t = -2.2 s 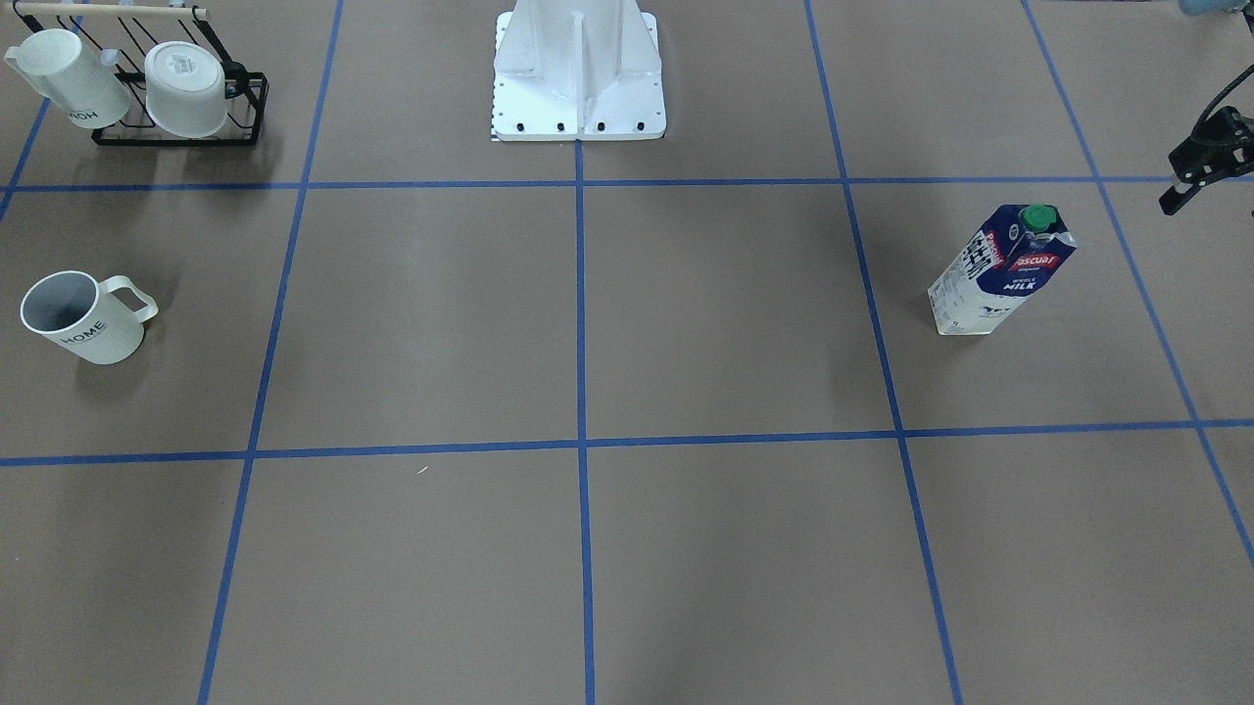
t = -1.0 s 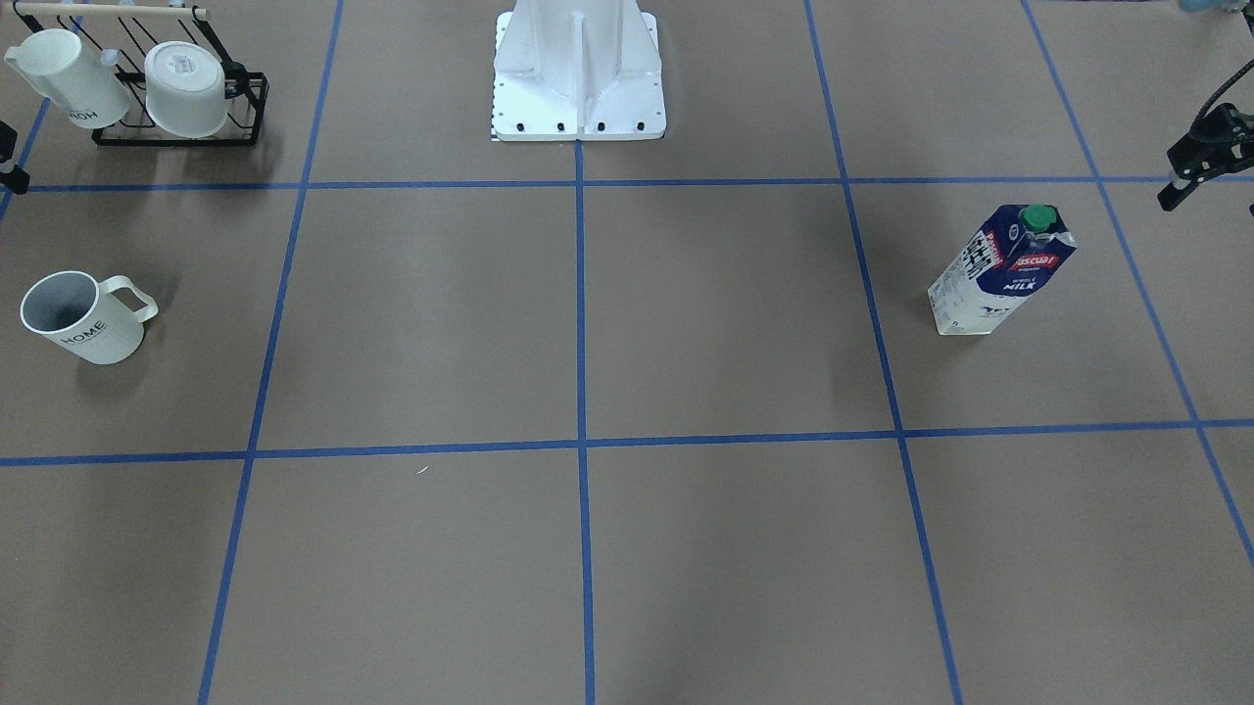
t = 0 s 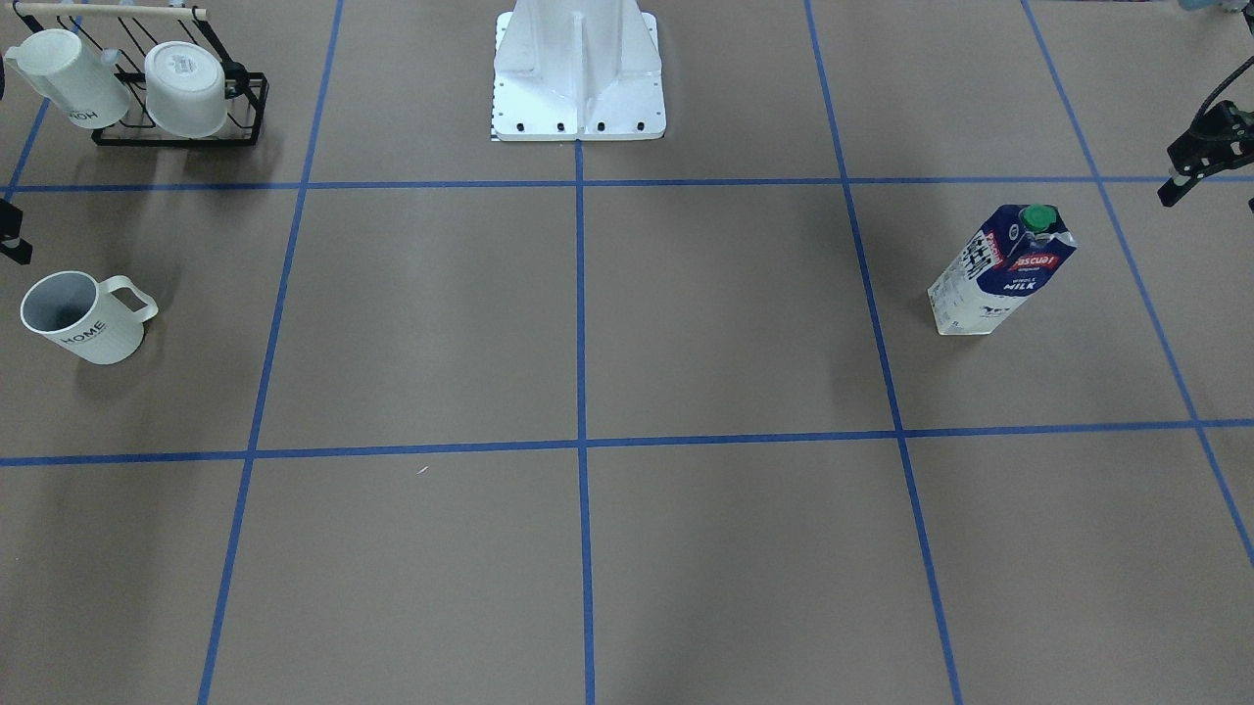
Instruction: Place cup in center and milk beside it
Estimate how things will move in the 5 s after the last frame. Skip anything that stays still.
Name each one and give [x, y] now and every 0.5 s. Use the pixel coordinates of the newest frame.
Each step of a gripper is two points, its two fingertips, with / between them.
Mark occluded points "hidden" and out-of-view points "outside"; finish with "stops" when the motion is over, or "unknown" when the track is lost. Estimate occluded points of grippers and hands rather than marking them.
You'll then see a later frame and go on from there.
white HOME mug: [88, 317] [88, 317] [88, 317] [88, 317] [97, 319] [111, 322] [220, 335] [426, 358] [573, 380] [577, 399] [578, 405]
robot's left gripper: [1250, 212]/[1166, 201] [1246, 201]/[1163, 193] [1243, 200]/[1160, 193] [1242, 201]/[1160, 193] [1242, 201]/[1160, 193] [1242, 200]/[1160, 192] [1241, 200]/[1158, 192] [1239, 202]/[1157, 193] [1238, 202]/[1156, 194] [1237, 202]/[1156, 194] [1219, 202]/[1141, 198]
robot's right gripper: [25, 254]/outside [47, 293]/outside [51, 286]/outside [63, 287]/outside [75, 299]/[2, 310] [56, 312]/[44, 314] [121, 323]/[117, 323] [411, 346]/[407, 347] [539, 375]/[535, 376] [550, 389]/[543, 390] [587, 383]/[521, 397]

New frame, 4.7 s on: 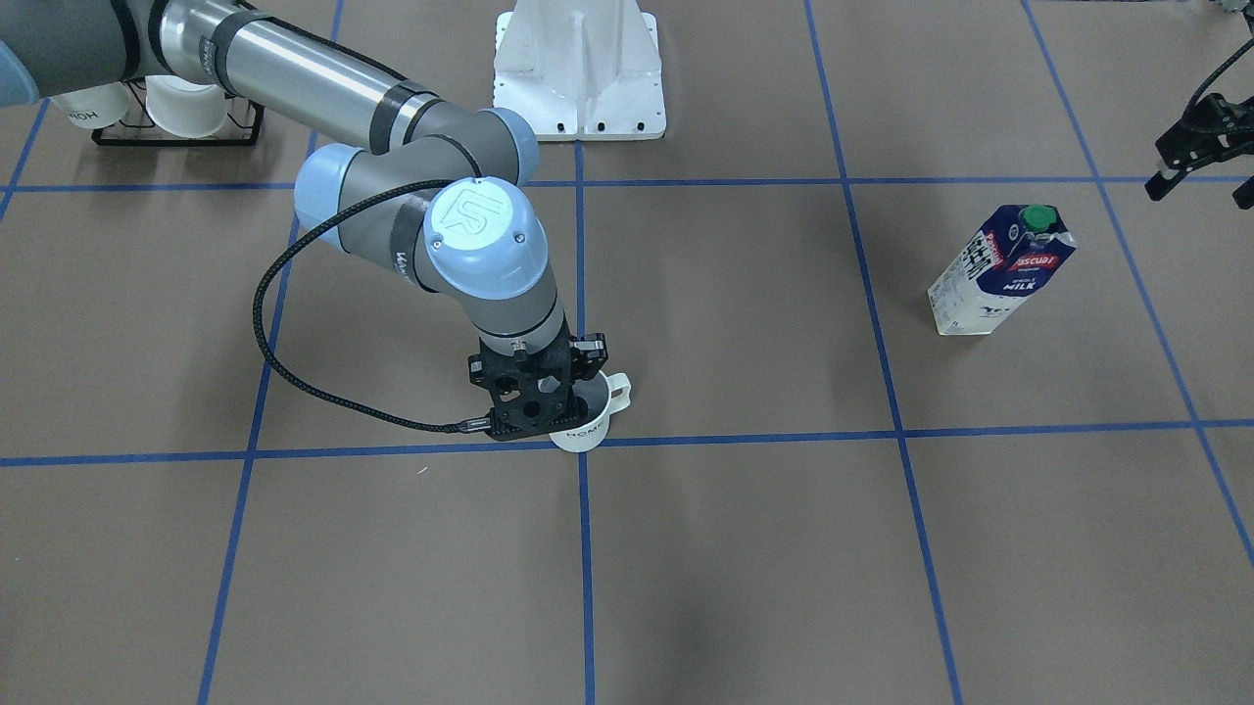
blue and white milk carton: [999, 270] [999, 270] [999, 270] [999, 270] [999, 270] [999, 270] [999, 270] [951, 292] [879, 324] [794, 366] [667, 437]
robot's left gripper: [1235, 202]/[1154, 194] [1193, 202]/[1117, 201] [1109, 204]/[1034, 209] [1072, 209]/[997, 212] [1071, 226]/[996, 227] [1063, 246]/[991, 247] [1052, 252]/[989, 252] [1036, 250]/[996, 250] [990, 250]/[949, 250] [822, 339]/[778, 341] [698, 420]/[655, 421]
robot's right gripper: [563, 387]/[536, 392] [576, 377]/[497, 395] [436, 339]/[358, 356] [381, 335]/[304, 349] [371, 335]/[294, 347] [369, 331]/[293, 344] [364, 326]/[288, 339] [355, 321]/[278, 335] [287, 306]/[208, 319] [209, 288]/[128, 300] [166, 272]/[82, 283]

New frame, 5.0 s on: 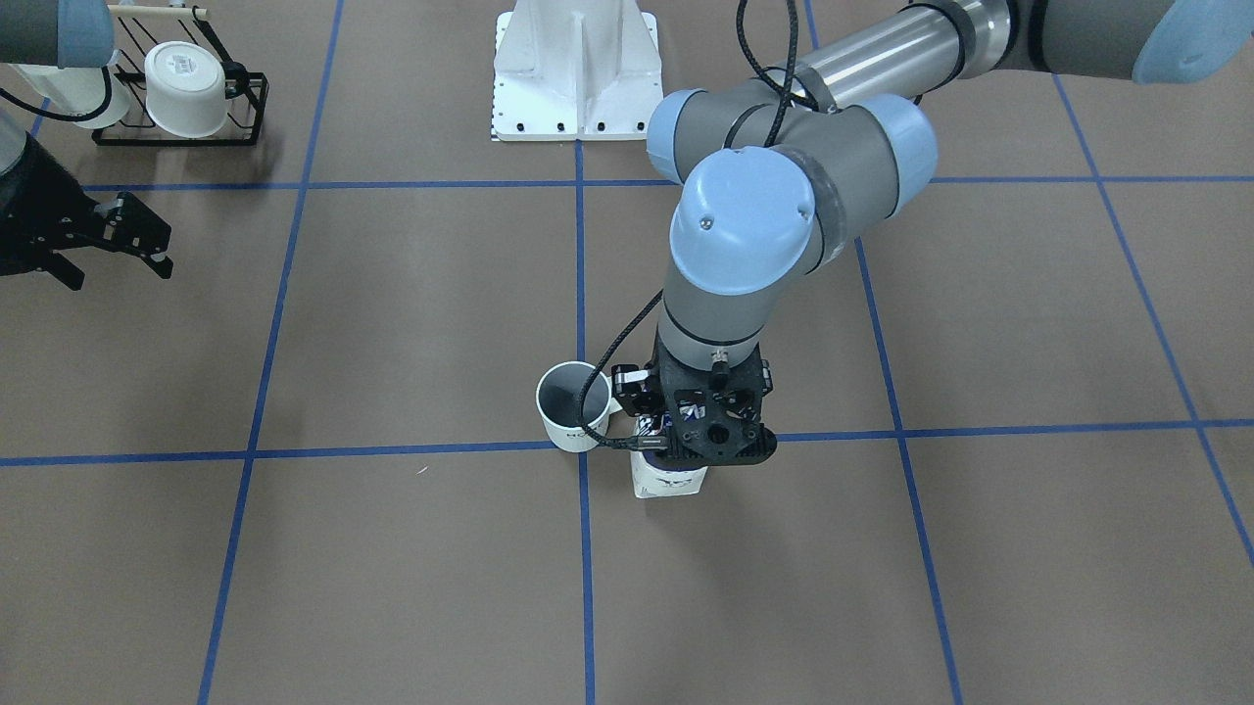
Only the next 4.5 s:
robot's left gripper: [704, 418]/[662, 420] [685, 418]/[624, 418] [825, 364]/[735, 361] [1070, 235]/[987, 227] [1170, 197]/[1089, 192] [1165, 210]/[1083, 205] [1082, 212]/[1002, 210] [1072, 212]/[992, 212] [1061, 204]/[982, 202] [1060, 207]/[981, 205]
robot's right gripper: [166, 272]/[83, 283] [164, 272]/[80, 282] [164, 274]/[80, 284] [154, 276]/[68, 286] [95, 263]/[6, 270] [51, 240]/outside [51, 231]/outside [54, 229]/outside [58, 226]/outside [76, 212]/outside

